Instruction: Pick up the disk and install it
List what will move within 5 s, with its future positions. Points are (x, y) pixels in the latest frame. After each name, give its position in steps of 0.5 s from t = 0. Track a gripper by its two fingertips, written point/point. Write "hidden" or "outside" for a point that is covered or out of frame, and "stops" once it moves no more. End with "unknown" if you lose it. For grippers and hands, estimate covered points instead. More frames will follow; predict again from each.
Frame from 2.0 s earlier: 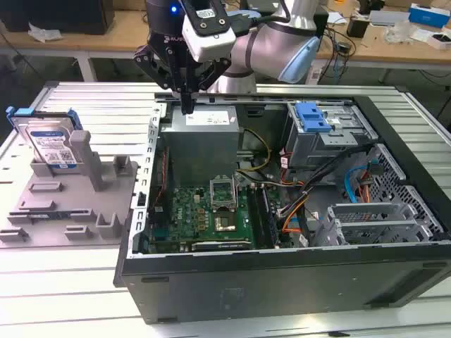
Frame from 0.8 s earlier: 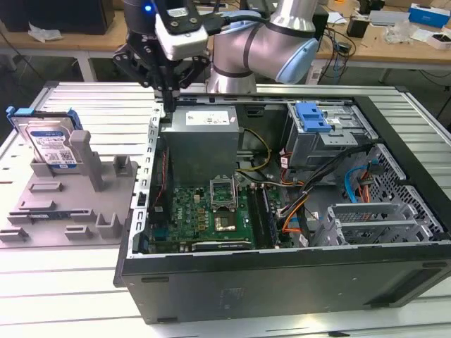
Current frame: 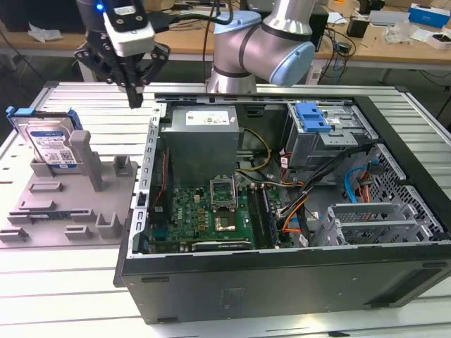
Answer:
gripper: (135, 105)/(135, 105) (122, 103)/(121, 103) (106, 101)/(106, 101) (95, 98)/(95, 98) (85, 95)/(84, 95) (72, 92)/(72, 92) (60, 90)/(60, 90) stops

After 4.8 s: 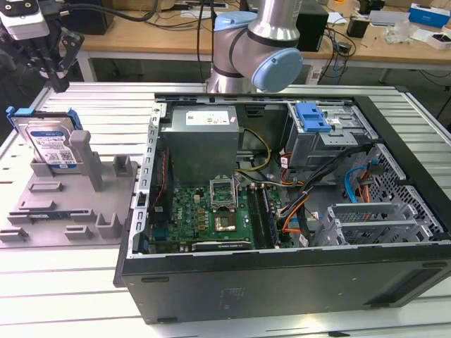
gripper: (60, 90)/(59, 90) (59, 90)/(59, 90) (59, 90)/(58, 90) (58, 90)/(58, 90) (67, 88)/(49, 92) (69, 87)/(45, 92) (68, 86)/(45, 93) (67, 86)/(45, 94) (66, 86)/(45, 95) stops

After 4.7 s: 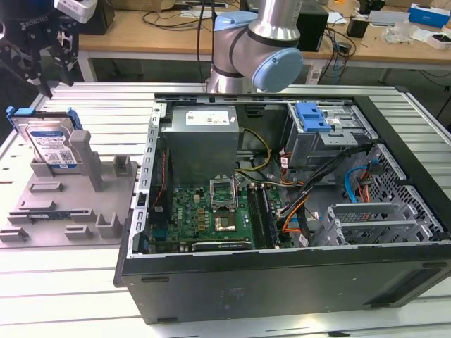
gripper: (64, 85)/(45, 96) (62, 85)/(46, 96) (61, 85)/(46, 97) (60, 85)/(47, 98) (59, 86)/(48, 98) (59, 87)/(48, 99) (60, 86)/(50, 99) (63, 87)/(54, 99) (61, 87)/(52, 99) (57, 88)/(49, 100) (46, 89)/(38, 101)

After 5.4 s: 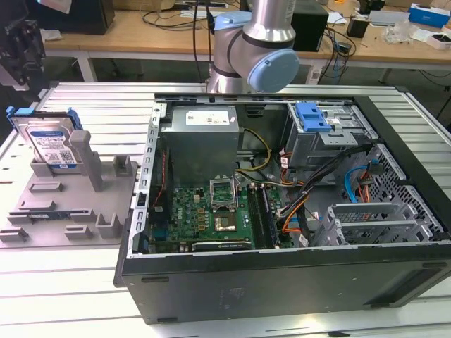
gripper: (40, 90)/(32, 102) (35, 91)/(26, 103) (31, 92)/(21, 105) (30, 95)/(20, 107) (30, 97)/(21, 109) (30, 99)/(21, 112) (30, 102)/(21, 114) (30, 103)/(20, 116) (30, 106)/(21, 119) (30, 108)/(21, 121) (31, 110)/(22, 123)

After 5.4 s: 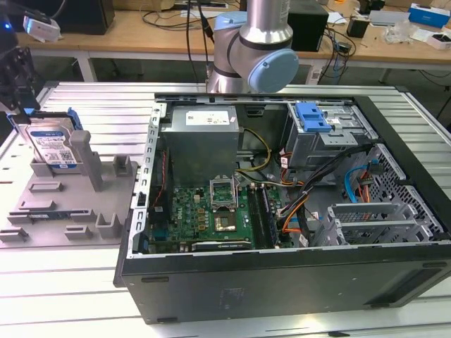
gripper: (31, 111)/(22, 124) (32, 114)/(23, 126) (33, 116)/(25, 129) (34, 118)/(26, 131) (35, 119)/(27, 132) (36, 120)/(27, 133) (35, 123)/(29, 133) stops

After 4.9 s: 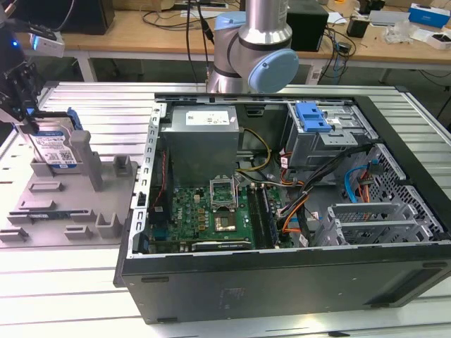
hard disk in blue caddy: (50, 142) (50, 141) (49, 140) (48, 135) (45, 129) (43, 123) (39, 114) (35, 104) (30, 92) (25, 79) (18, 64)
gripper: (36, 125)/(30, 134) (36, 125)/(30, 134) (35, 123)/(29, 132) (31, 117)/(25, 126) (28, 110)/(21, 119) (24, 103)/(17, 112) (19, 95)/(12, 103) (13, 83)/(6, 92) (6, 70)/outside outside outside

